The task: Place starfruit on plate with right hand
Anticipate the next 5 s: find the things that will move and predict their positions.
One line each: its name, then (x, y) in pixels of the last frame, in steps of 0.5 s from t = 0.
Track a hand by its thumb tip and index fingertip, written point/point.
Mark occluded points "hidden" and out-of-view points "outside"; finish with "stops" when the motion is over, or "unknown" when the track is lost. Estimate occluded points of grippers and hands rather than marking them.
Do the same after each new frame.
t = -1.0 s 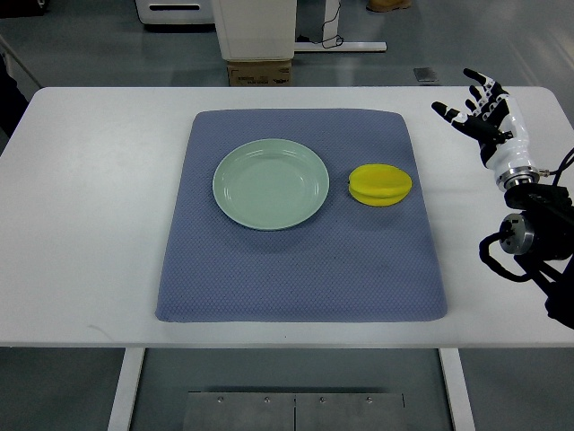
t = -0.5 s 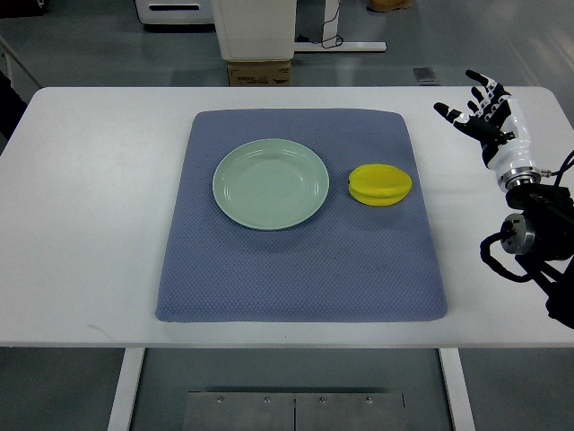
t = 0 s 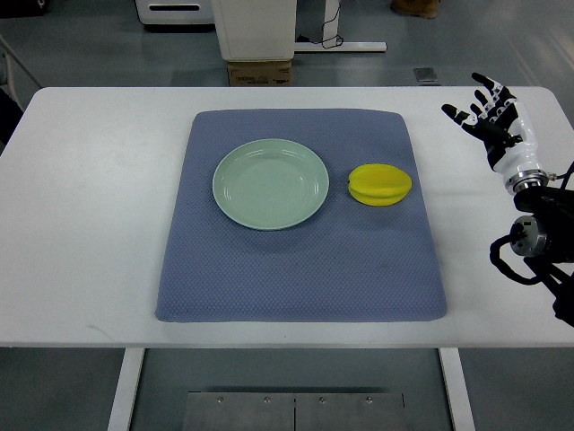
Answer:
yellow starfruit: (379, 185) (379, 185) (379, 185) (379, 185) (379, 185) (379, 185) (376, 184) (385, 170) (396, 127) (315, 135) (277, 148)
black and white robot hand: (443, 107)/(473, 75) (429, 109)/(457, 71) (385, 168)/(395, 117) (368, 197)/(369, 142) (370, 205)/(366, 153) (371, 212)/(363, 163) (367, 197)/(362, 162) (375, 183)/(372, 148) (387, 140)/(383, 102) (308, 150)/(299, 110) (271, 162)/(260, 124)

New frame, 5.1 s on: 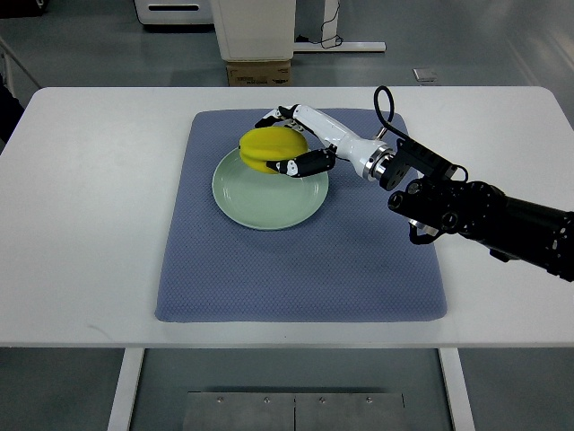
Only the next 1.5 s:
yellow starfruit: (274, 150) (279, 162) (284, 174) (284, 174)
black and white robot hand: (267, 164)/(256, 126) (272, 182)/(258, 135) (276, 199)/(260, 144) (330, 148)/(329, 90)

